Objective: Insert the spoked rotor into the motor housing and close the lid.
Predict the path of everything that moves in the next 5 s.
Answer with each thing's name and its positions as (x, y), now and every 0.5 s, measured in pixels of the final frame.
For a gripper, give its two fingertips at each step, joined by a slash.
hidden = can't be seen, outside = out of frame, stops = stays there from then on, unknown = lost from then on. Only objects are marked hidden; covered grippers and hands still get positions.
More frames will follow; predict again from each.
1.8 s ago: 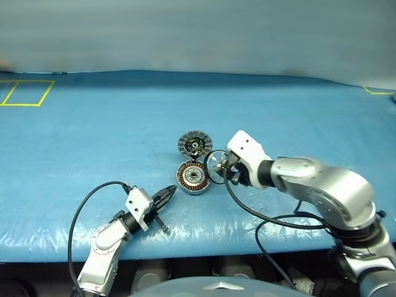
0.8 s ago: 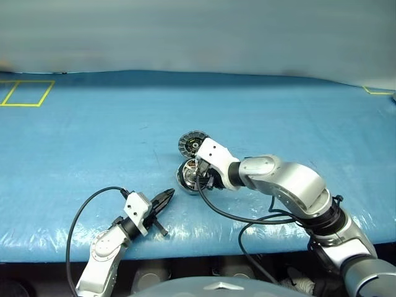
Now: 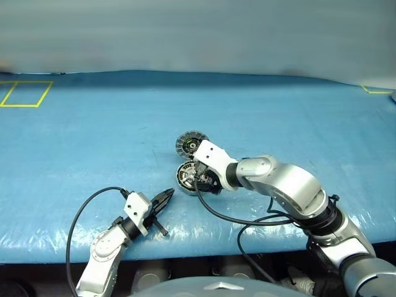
round silver motor lid: (192, 145) (193, 145) (193, 145) (193, 145) (192, 145) (192, 145) (192, 145) (193, 145) (194, 145) (194, 144) (195, 154)
left gripper: (173, 189)/(174, 191) (173, 189)/(175, 191) (173, 188)/(175, 189) (173, 189)/(175, 191) (173, 188)/(175, 190) (173, 187)/(175, 189) (174, 187)/(175, 189) (173, 186)/(175, 188) (156, 142)/(158, 143) (179, 121)/(181, 123) (199, 146)/(201, 147)
right gripper: (191, 183)/(197, 173) (193, 176)/(197, 171) (191, 177)/(194, 173) (192, 178)/(195, 175) (191, 179)/(194, 175) (190, 179)/(193, 175) (188, 179)/(191, 175) (186, 178)/(189, 176) (201, 176)/(204, 174) (216, 190)/(219, 188) (213, 195)/(216, 193)

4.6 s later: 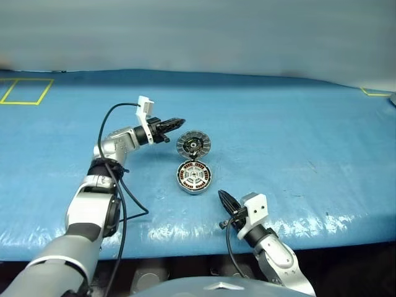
round silver motor lid: (194, 144) (195, 156) (196, 174) (197, 173) (198, 173) (197, 173) (196, 173) stops
left gripper: (183, 119)/(185, 121) (202, 150)/(203, 152) (200, 162)/(200, 165) (189, 158)/(191, 161) (175, 178)/(178, 180) (177, 184)/(179, 186) (176, 183)/(178, 185) (175, 183)/(178, 185) (175, 175)/(177, 177) (177, 162)/(180, 164) (184, 160)/(187, 163)
right gripper: (218, 192)/(221, 190) (212, 196)/(215, 194) (214, 190)/(217, 188) (223, 170)/(230, 166) (196, 172)/(212, 154) (186, 177)/(202, 158) (184, 177)/(199, 160) stops

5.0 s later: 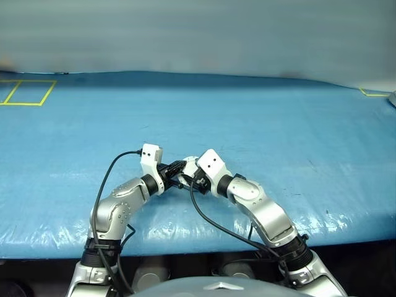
left gripper: (184, 160)/(187, 163) (181, 158)/(183, 161) (178, 162)/(179, 164) (183, 159)/(185, 161) (184, 157)/(187, 160) (183, 157)/(186, 160) (186, 158)/(187, 161) (186, 157)/(188, 160) (185, 157)/(187, 159) (182, 155)/(183, 157) (180, 148)/(182, 150)
right gripper: (182, 174)/(196, 159) (182, 174)/(196, 159) (183, 174)/(196, 159) (182, 174)/(196, 159) (181, 174)/(196, 159) (181, 174)/(196, 159) (191, 182)/(210, 167) (199, 178)/(216, 180) (197, 175)/(202, 185) stops

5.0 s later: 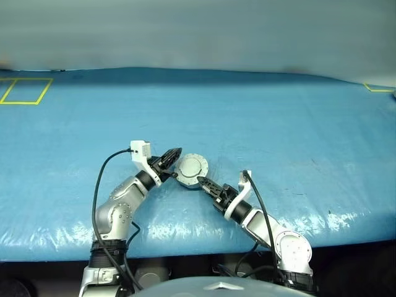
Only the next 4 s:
round motor housing: (191, 173) (191, 141) (181, 140) (167, 154) (165, 148) (165, 133) (165, 122) (149, 130) (155, 131)
round silver motor lid: (191, 169) (191, 139) (180, 138) (166, 152) (164, 146) (165, 130) (165, 119) (148, 127) (155, 128)
left gripper: (180, 148)/(182, 150) (172, 148)/(173, 154) (165, 145)/(168, 162) (165, 144)/(167, 163) (167, 137)/(166, 153) (168, 123)/(166, 138) (169, 113)/(165, 126) (148, 125)/(141, 132) (128, 172)/(152, 175)
right gripper: (197, 177)/(201, 185) (199, 147)/(202, 155) (189, 145)/(194, 155) (177, 158)/(183, 168) (181, 164)/(192, 169) (191, 171)/(209, 165) (200, 176)/(224, 163) (198, 180)/(222, 168) (195, 183)/(218, 169)

